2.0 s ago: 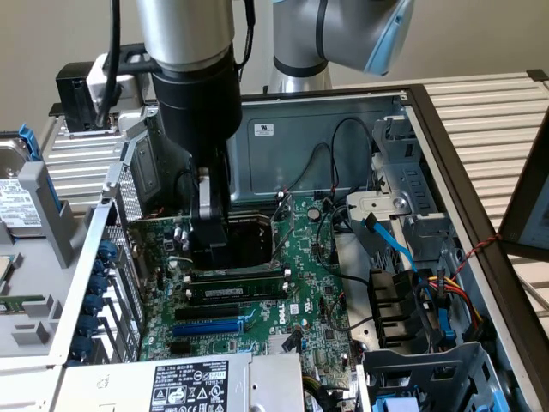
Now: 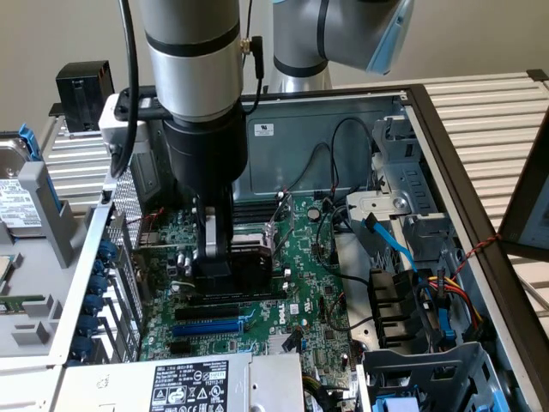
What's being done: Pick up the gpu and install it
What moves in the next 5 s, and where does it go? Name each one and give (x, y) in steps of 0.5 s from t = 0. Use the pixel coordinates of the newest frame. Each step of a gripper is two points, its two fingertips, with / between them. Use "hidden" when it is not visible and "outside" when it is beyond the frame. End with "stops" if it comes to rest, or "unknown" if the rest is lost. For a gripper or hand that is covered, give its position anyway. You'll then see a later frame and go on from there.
graphics card with black cooler: (210, 271) (210, 273) (210, 274) (210, 276) (208, 279) (207, 281) (205, 284) (204, 286) (203, 288) stops
robot gripper: (214, 273)/(214, 262) (214, 274)/(214, 263) (214, 276)/(214, 264) (214, 278)/(214, 267) (212, 281)/(212, 270) (211, 284)/(211, 273) (209, 288)/(209, 276) (208, 290)/(208, 278) (207, 292)/(207, 280) (206, 294)/(206, 282) (204, 295)/(204, 284)

